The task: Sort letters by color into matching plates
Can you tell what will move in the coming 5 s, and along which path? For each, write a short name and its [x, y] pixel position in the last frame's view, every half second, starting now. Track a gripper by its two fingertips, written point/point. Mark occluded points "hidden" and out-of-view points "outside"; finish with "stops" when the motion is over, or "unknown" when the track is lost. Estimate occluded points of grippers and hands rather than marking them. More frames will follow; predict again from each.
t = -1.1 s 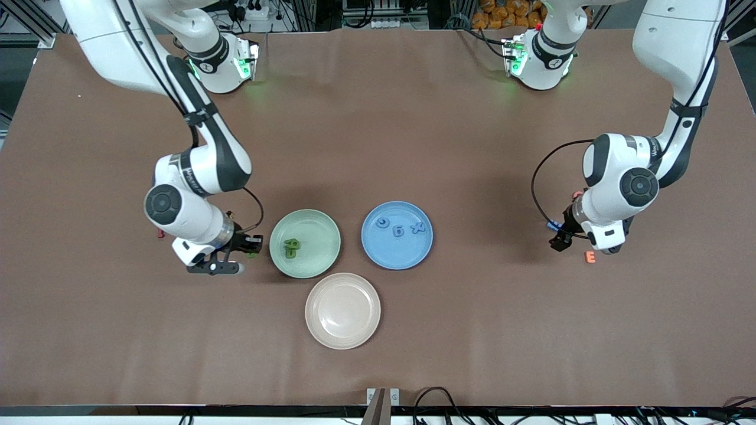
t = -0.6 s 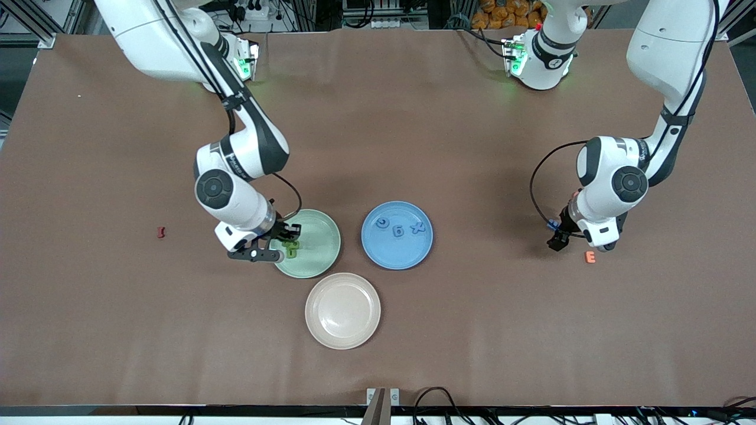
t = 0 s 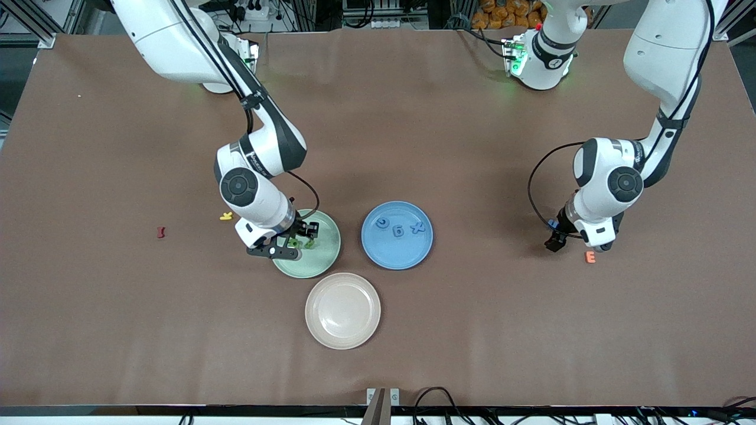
small blue letter: [553, 226] [553, 226] [549, 232] [546, 235] [536, 242] hidden [428, 237] [401, 229] stops
robot's left gripper: [548, 245]/[559, 219] [547, 244]/[557, 220] [549, 239]/[552, 230] [547, 242]/[550, 233] [529, 250]/[533, 241] [484, 249]/[490, 240] [430, 241]/[436, 233] [401, 234]/[408, 227] [391, 225]/[405, 214] [403, 230]/[430, 214] [456, 236]/[487, 224]
robot's right gripper: [295, 235]/[312, 237] [272, 244]/[304, 245] [230, 260]/[262, 257] [182, 265]/[215, 262] [150, 264]/[183, 261] [128, 258]/[163, 257] [101, 241]/[138, 240] [70, 216]/[110, 218] [52, 199]/[94, 202] [44, 193]/[87, 198] [38, 189]/[82, 194]

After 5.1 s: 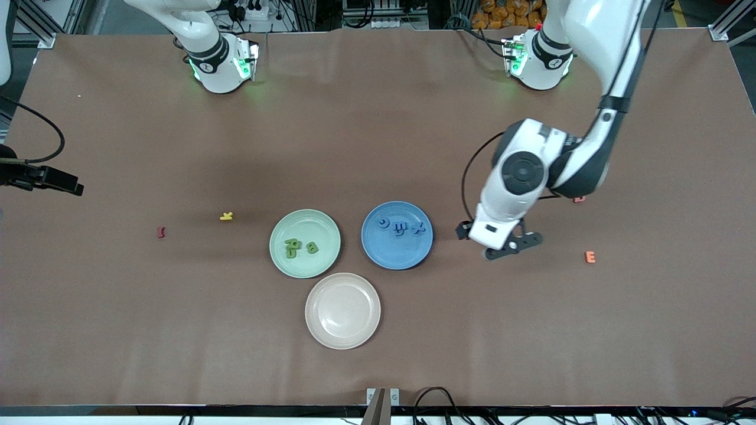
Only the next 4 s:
robot's left gripper: [467, 237]/[499, 225] [521, 231]/[556, 224] [537, 210]/[573, 203] [555, 205]/[591, 193] [576, 192]/[619, 189] [591, 172]/[639, 170] [598, 163]/[647, 163] stops
robot's right gripper: [36, 187]/[81, 191] [29, 174]/[75, 179] [40, 170]/[87, 177] [30, 178]/[77, 185] stops

